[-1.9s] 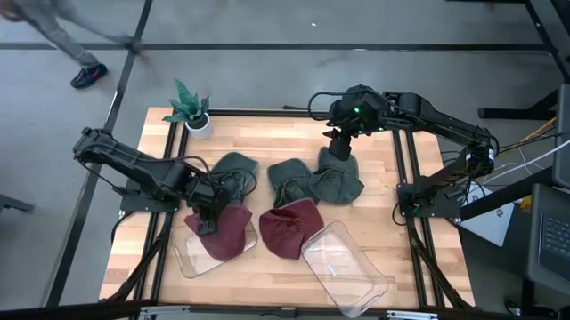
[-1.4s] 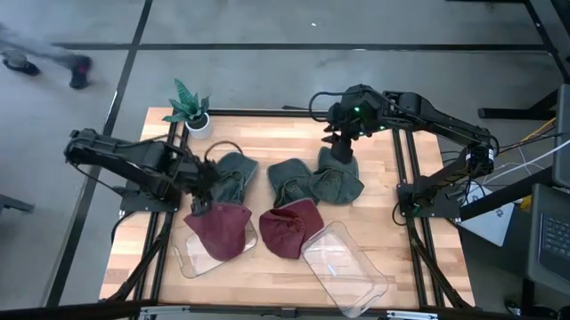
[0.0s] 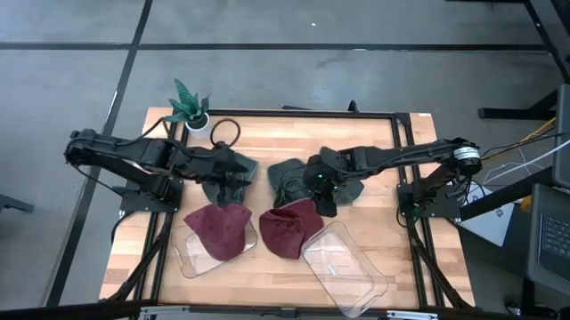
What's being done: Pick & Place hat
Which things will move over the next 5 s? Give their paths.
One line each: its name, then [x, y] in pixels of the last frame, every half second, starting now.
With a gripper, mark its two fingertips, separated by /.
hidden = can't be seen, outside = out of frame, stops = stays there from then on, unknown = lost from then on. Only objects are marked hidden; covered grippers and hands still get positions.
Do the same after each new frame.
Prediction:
maroon cap: [290, 228] [290, 228] [290, 228] [290, 228] [290, 228] [286, 225] [285, 218] [284, 206] [285, 177] [288, 161] [294, 154]
robot's left gripper: [249, 171]/[251, 183] [251, 172]/[253, 183] [252, 172]/[255, 183] [252, 170]/[255, 181] [252, 169]/[255, 180] [252, 165]/[256, 176] [251, 158]/[255, 169] [260, 156]/[265, 162] [246, 141]/[249, 143] [238, 137]/[241, 138] [238, 137]/[241, 138]
robot's right gripper: [310, 200]/[310, 192] [303, 197]/[302, 189] [304, 202]/[303, 194] [305, 204]/[305, 196] [302, 205]/[301, 198] [302, 206]/[302, 206] [297, 203]/[297, 203] [299, 184]/[299, 184] [301, 157]/[301, 156] [314, 126]/[314, 126] [308, 129]/[308, 129]

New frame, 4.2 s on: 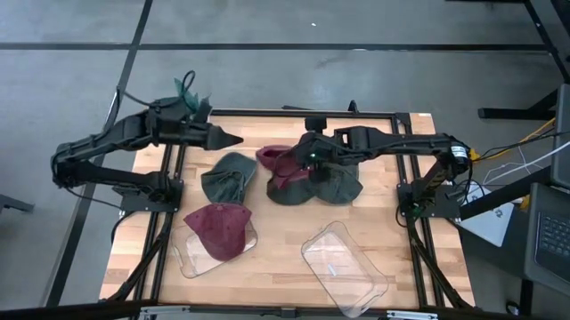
maroon cap: [285, 165] [291, 158] [296, 151] [302, 148] [289, 156] [273, 148] [268, 137] [261, 138] [258, 140] [255, 142] [251, 147]
dark green cap: [337, 177] [337, 177] [337, 177] [340, 182] [341, 189] stops
dark green cap: [291, 179] [291, 179] [291, 179] [296, 181] [297, 198] stops
robot's left gripper: [240, 140]/[243, 141] [238, 137]/[241, 138] [238, 136]/[241, 138] [238, 136]/[241, 138] [238, 135]/[241, 137] [239, 135]/[240, 141] [227, 127]/[228, 136] [228, 120]/[230, 131] [221, 117]/[225, 127] [228, 122]/[231, 132] [233, 130]/[234, 131]
robot's right gripper: [304, 145]/[304, 144] [315, 120]/[315, 119] [312, 123]/[312, 122] [316, 136]/[316, 136] [301, 147]/[301, 146] [290, 135]/[290, 134] [294, 121]/[294, 121] [290, 124]/[290, 123] [290, 126]/[290, 125] [286, 125]/[286, 124] [286, 128]/[287, 126]

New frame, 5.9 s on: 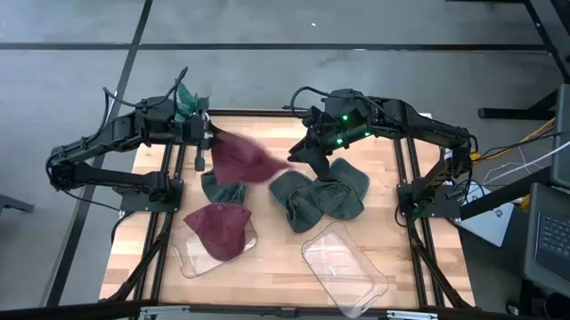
maroon cap: [244, 158] [233, 152] [231, 180] [224, 213] [224, 228] [222, 225] [220, 226] [216, 229] [213, 232] [215, 230] [217, 229]
robot's left gripper: [235, 137]/[235, 137] [236, 142]/[236, 142] [233, 166]/[233, 166] [226, 198]/[226, 198] [228, 217]/[228, 217] [225, 219]/[225, 219] [211, 232]/[211, 232] [209, 234]/[209, 234] [210, 236]/[210, 236] [212, 223]/[212, 223] [208, 224]/[208, 224]
robot's right gripper: [288, 159]/[290, 152] [287, 158]/[291, 150] [295, 155]/[301, 147] [304, 159]/[311, 151] [304, 154]/[312, 146] [304, 154]/[312, 146] [304, 150]/[312, 143] stops

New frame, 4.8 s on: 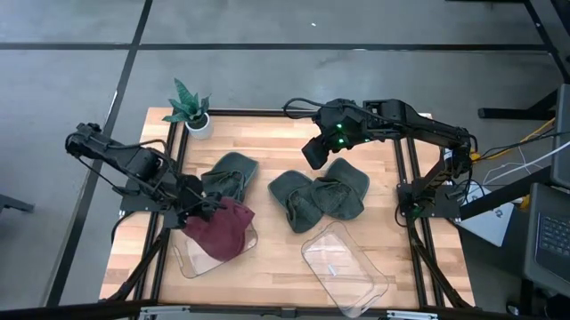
robot's left gripper: [207, 220]/[207, 220] [209, 228]/[209, 228] [217, 234]/[217, 234] [221, 230]/[221, 230] [222, 224]/[220, 225] [219, 212]/[212, 216] [211, 197]/[204, 205] [205, 182]/[201, 192] [200, 163]/[197, 173] [200, 165]/[197, 175] [208, 175]/[205, 183]

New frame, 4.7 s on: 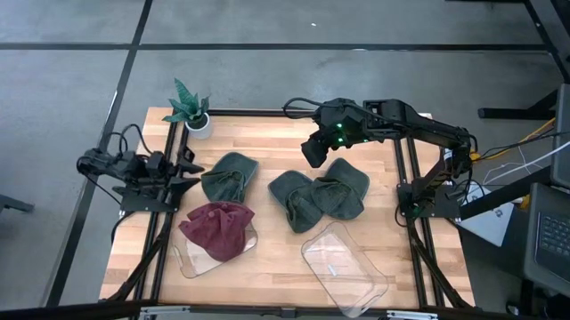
robot's left gripper: [204, 170]/[201, 179] [214, 174]/[211, 182] [222, 184]/[218, 192] [227, 183]/[225, 191] stops
robot's right gripper: [303, 145]/[311, 137] [304, 145]/[312, 137] [305, 146]/[313, 138] [309, 148]/[317, 139] [314, 159]/[320, 149] [336, 172]/[340, 161] [339, 205]/[341, 193] [334, 208]/[337, 198] [327, 206]/[332, 197] [325, 209]/[331, 201] [322, 209]/[327, 201]

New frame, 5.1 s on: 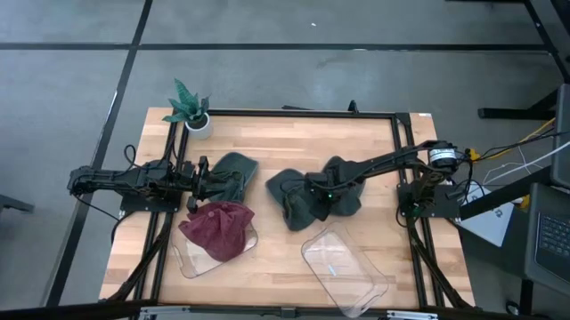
dark green cap: [338, 188] [336, 189] [331, 189] [327, 184] [329, 175] [340, 188] [354, 216] [361, 241] [354, 261] [352, 258] [341, 263]
robot's right gripper: [322, 206]/[326, 201] [319, 202]/[320, 200] [316, 196]/[317, 195] [317, 183]/[318, 182] [329, 169]/[329, 169] [349, 182]/[349, 182] [366, 219]/[365, 218] [373, 246]/[373, 246] [361, 261]/[361, 261] [352, 260]/[351, 259] [342, 265]/[341, 265]

